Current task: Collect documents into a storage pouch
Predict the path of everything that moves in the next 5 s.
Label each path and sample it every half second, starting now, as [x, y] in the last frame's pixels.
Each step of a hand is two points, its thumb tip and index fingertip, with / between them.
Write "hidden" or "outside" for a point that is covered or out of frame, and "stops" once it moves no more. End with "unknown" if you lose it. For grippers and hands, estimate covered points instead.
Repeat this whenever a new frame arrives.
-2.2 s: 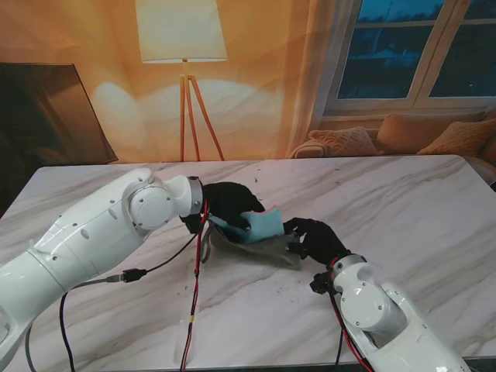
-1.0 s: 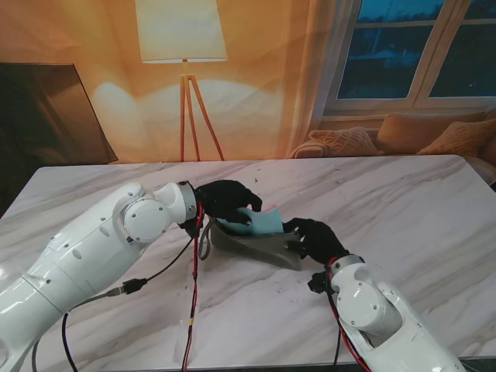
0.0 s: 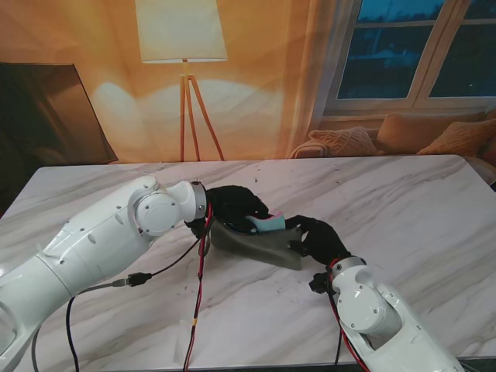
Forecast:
left robot hand: [254, 229]/[267, 218] [248, 220]/[257, 213] [244, 217]/[251, 212] [242, 223]/[250, 218] [237, 223]/[247, 216] [233, 220]/[243, 213] [236, 221]/[245, 214] [236, 225]/[244, 217] [234, 222]/[245, 215] [233, 211]/[245, 206] [239, 213]/[248, 210]

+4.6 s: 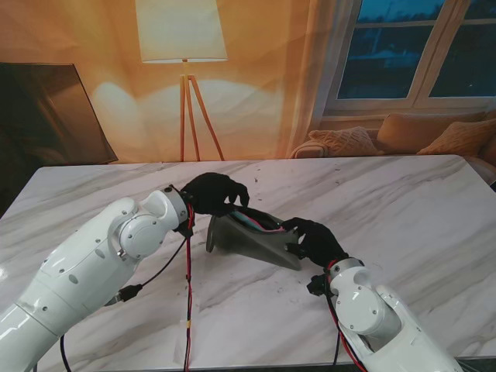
left robot hand: [233, 208]/[245, 205] [240, 214]/[249, 211] [241, 223]/[250, 219] [241, 223]/[249, 218] [240, 223]/[249, 217] [235, 217]/[244, 212] [229, 211]/[238, 206] [222, 212]/[233, 203] [215, 213]/[227, 200] [207, 215]/[221, 197] [208, 217]/[219, 201]

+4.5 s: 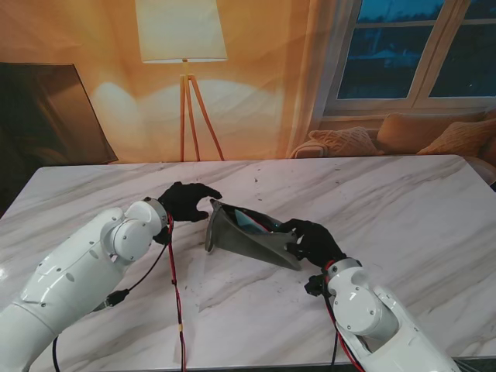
dark gray zipper pouch: [253, 236] [254, 236] [255, 236] [256, 236] [257, 236] [256, 236] [256, 236] [258, 236] [260, 236] stops
left robot hand: [207, 215]/[221, 197] [208, 217]/[219, 202] [209, 219]/[217, 206] [209, 221]/[215, 211] [209, 222]/[214, 212] [209, 223]/[214, 212] [212, 224]/[215, 212] [215, 225]/[218, 214] [218, 226]/[221, 215] [220, 226]/[223, 215] [221, 227]/[225, 216]
right robot hand: [286, 247]/[277, 229] [289, 243]/[280, 226] [291, 238]/[283, 223] [294, 234]/[287, 219] [298, 225]/[292, 210] [281, 233]/[274, 221] [252, 253]/[246, 245] [240, 261]/[232, 250] [233, 266]/[224, 258] [227, 272]/[216, 264] [226, 274]/[219, 270]

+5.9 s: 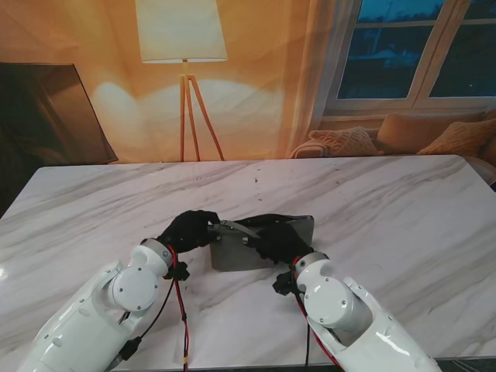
dark gray zipper pouch: [260, 243] [260, 246] [260, 244] [260, 245] [256, 245] [254, 245] [255, 244] [256, 237] [255, 227] stops
left robot hand: [219, 237]/[219, 222] [217, 242]/[218, 226] [219, 242]/[222, 228] [218, 242]/[220, 228] [212, 239]/[215, 225] [212, 239]/[213, 225] [212, 237]/[214, 223] [214, 230]/[215, 215] [213, 224]/[215, 209] stops
right robot hand: [245, 240]/[253, 233] [261, 210]/[271, 216] [267, 198]/[281, 205] [277, 192]/[290, 198] [295, 188]/[307, 195] [318, 186]/[330, 193] [336, 183]/[347, 191] [342, 183]/[350, 186] [340, 182]/[346, 175] [336, 184]/[340, 175] [331, 188]/[329, 177]

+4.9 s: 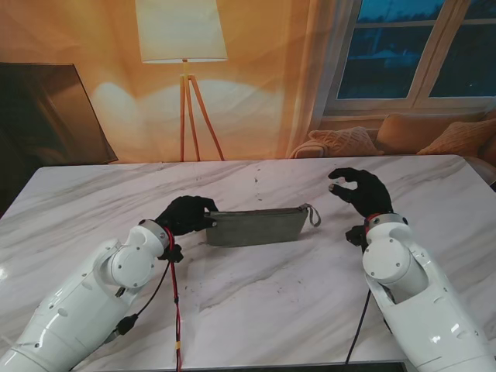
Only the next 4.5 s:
dark gray zipper pouch: [256, 227] [254, 227] [249, 228] [242, 232] [236, 235] [233, 236] [230, 238] stops
left robot hand: [215, 224]/[217, 210] [217, 221]/[217, 207] [213, 222]/[212, 208] [201, 228]/[199, 213] [194, 232]/[191, 216] [191, 233]/[189, 215] [189, 235]/[187, 215] [208, 231]/[204, 205] [214, 236]/[212, 208] [212, 237]/[211, 208]
right robot hand: [331, 188]/[329, 176] [330, 192]/[329, 180] [329, 195]/[328, 184] [326, 200]/[325, 188] [320, 205]/[320, 193] [311, 213]/[311, 200] [302, 221]/[301, 206] [289, 231]/[287, 205] [284, 233]/[282, 201] [283, 235]/[280, 201]

